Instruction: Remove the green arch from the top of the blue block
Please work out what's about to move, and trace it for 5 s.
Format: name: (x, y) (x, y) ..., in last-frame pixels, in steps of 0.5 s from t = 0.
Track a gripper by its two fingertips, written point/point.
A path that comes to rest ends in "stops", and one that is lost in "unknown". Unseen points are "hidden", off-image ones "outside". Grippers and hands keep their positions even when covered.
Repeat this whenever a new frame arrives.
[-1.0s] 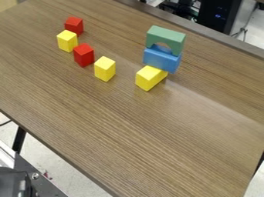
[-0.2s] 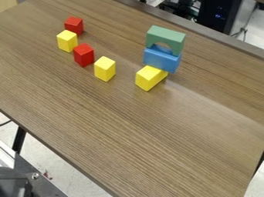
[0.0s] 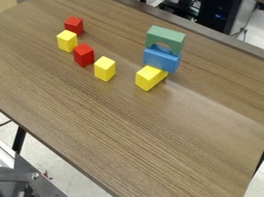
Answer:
green arch block: (166, 39) (166, 39) (166, 39) (166, 39) (166, 39) (166, 39) (166, 39) (166, 40) (164, 43) (157, 26) (151, 9)
black robot gripper: outside outside outside outside (149, 11)/(169, 4) (160, 24)/(179, 14) (161, 30)/(179, 21) (154, 42)/(172, 31) (154, 50)/(170, 37) (146, 32)/(162, 22) (137, 15)/(155, 7)

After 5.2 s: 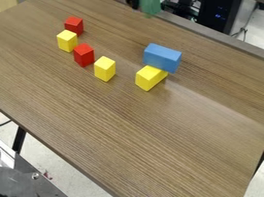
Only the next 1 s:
green arch block: (148, 2) (144, 18) (142, 27)
black robot gripper: (134, 8)/(152, 1) (133, 23)/(150, 16) (132, 32)/(148, 25)

